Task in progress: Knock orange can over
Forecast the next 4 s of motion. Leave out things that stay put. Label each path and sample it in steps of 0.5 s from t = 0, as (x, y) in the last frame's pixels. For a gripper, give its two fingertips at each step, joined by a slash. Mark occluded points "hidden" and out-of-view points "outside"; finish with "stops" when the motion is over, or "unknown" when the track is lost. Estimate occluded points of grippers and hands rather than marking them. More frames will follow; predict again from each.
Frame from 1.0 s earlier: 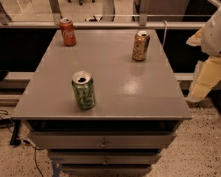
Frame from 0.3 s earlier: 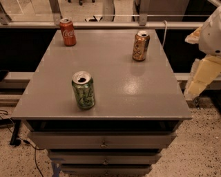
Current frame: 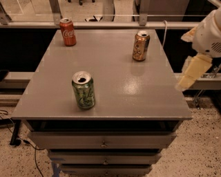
orange soda can: (141, 46) (141, 46) (141, 46) (141, 46) (141, 46) (128, 54) (116, 61) (114, 60) (115, 62)
robot gripper: (179, 88)/(182, 38) (165, 75)/(176, 35) (153, 64)/(170, 34) (144, 56)/(161, 34) (137, 52)/(151, 35) (130, 50)/(140, 35) (122, 47)/(129, 35) (126, 54)/(131, 38) (137, 60)/(143, 40)

